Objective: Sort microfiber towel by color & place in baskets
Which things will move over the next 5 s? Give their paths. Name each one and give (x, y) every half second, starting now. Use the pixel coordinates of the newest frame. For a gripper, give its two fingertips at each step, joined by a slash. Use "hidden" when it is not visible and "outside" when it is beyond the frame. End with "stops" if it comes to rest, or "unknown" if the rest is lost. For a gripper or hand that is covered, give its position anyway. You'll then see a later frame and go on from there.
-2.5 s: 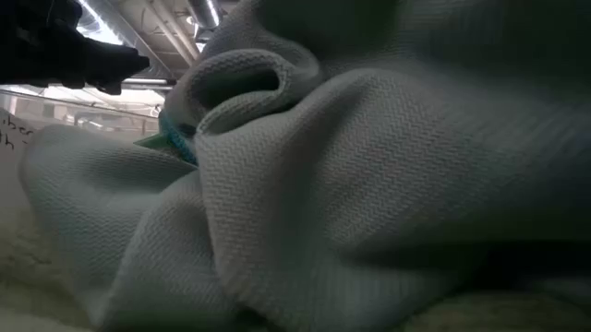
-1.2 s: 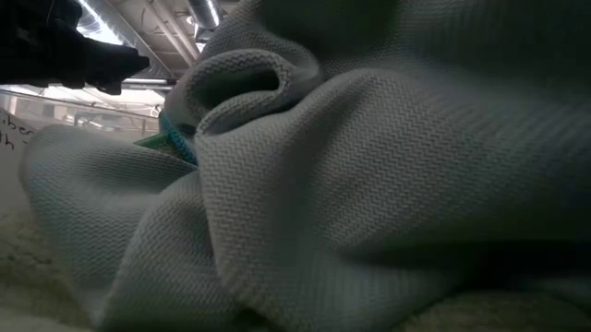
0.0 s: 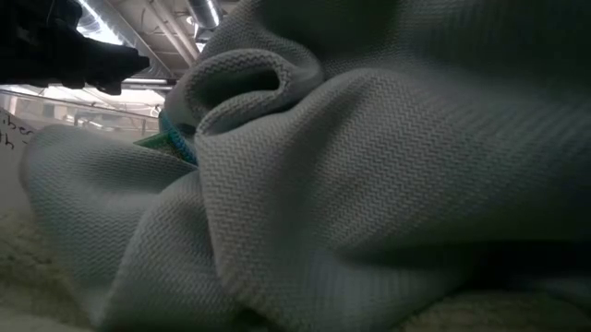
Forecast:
robot's right gripper: (469, 31)/(456, 56) outside/(459, 18) (482, 80)/(480, 95) (504, 138)/(498, 142) (503, 142)/(495, 146) (504, 167)/(495, 168) (488, 142)/(487, 142) (423, 37)/(423, 37) (435, 42)/(435, 42) (414, 71)/(414, 71) (427, 100)/(427, 100)

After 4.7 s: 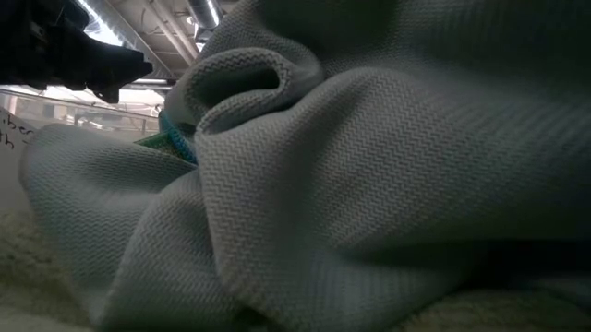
robot's right gripper: (415, 84)/(415, 84) (440, 115)/(440, 115) (463, 141)/(463, 141) (446, 142)/(446, 142) (447, 143)/(445, 140) (435, 117)/(436, 111) (357, 101)/(363, 105) (337, 149)/(342, 150) (330, 151)/(334, 155) (331, 151)/(333, 155) (331, 149)/(331, 149)

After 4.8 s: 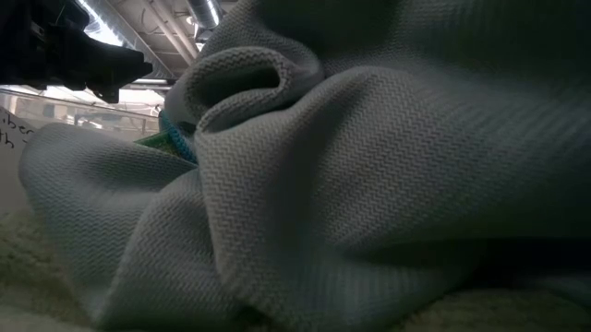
robot's left gripper: (150, 64)/(141, 56) (150, 64)/(141, 56) (150, 65)/(142, 56) (150, 65)/(142, 57) (151, 66)/(144, 58) (151, 66)/(144, 58) (151, 66)/(144, 58) (151, 66)/(144, 58) (151, 66)/(144, 58) (151, 66)/(144, 58) (152, 46)/(147, 36)
robot's right gripper: (332, 155)/(334, 157) (333, 110)/(333, 110) (365, 47)/(365, 47) (417, 24)/(417, 24) (450, 5)/(450, 5) (425, 26)/(425, 26) (422, 94)/(422, 94) (427, 127)/(427, 128) (427, 127)/(427, 127) (427, 127)/(428, 127) (435, 127)/(439, 127)

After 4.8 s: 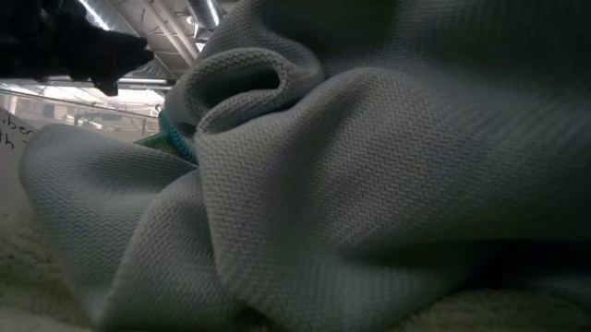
robot's left gripper: (151, 51)/(144, 42) (150, 36)/(147, 25) (145, 47)/(143, 36) (106, 103)/(104, 93) (70, 136)/(76, 126) (35, 149)/(52, 140) (39, 168)/(61, 164) (62, 171)/(82, 168) (72, 170)/(72, 169) (112, 93)/(112, 93) (139, 3)/(139, 3)
robot's right gripper: (427, 127)/(432, 127) (437, 124)/(441, 125) (400, 71)/(405, 81) (366, 26)/(362, 44) outside/(354, 17) (351, 2)/(344, 22) (341, 15)/(335, 34) (342, 16)/(335, 34) (342, 16)/(336, 35) (345, 25)/(339, 41) (344, 26)/(339, 41)

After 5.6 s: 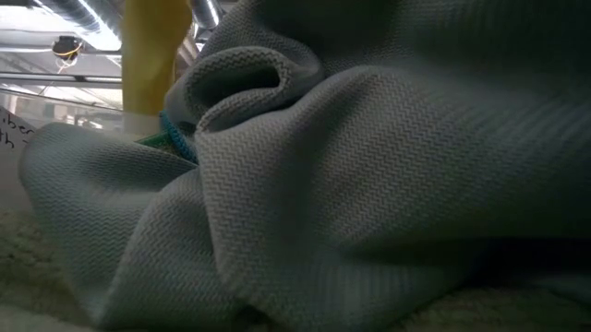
yellow microfiber towel: (152, 61) (98, 53) (100, 58) (107, 67) (96, 75) (105, 87) (115, 99) stops
robot's left gripper: outside outside outside outside (137, 50)/(137, 50) (135, 85)/(128, 78) (128, 50)/(115, 30) (117, 44)/(113, 35) (98, 108)/(98, 104) (89, 157)/(88, 158) (88, 178)/(85, 179)

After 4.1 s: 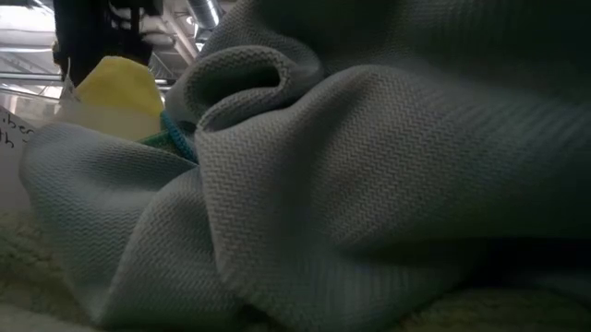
green microfiber towel: hidden hidden hidden hidden (85, 107) (96, 58) (53, 24) (22, 13) hidden hidden hidden
robot's left gripper: (96, 123)/(97, 121) (88, 159)/(87, 160) (90, 178)/(87, 179) (89, 177)/(89, 177) (118, 81)/(118, 81) outside outside outside outside outside outside
robot's right gripper: (344, 25)/(339, 41) (344, 25)/(339, 41) (344, 25)/(339, 41) (344, 25)/(339, 41) (344, 25)/(339, 41) (343, 24)/(338, 40) (343, 24)/(338, 40) (343, 24)/(338, 40) (343, 24)/(338, 40) (343, 24)/(338, 40) outside/(331, 9)

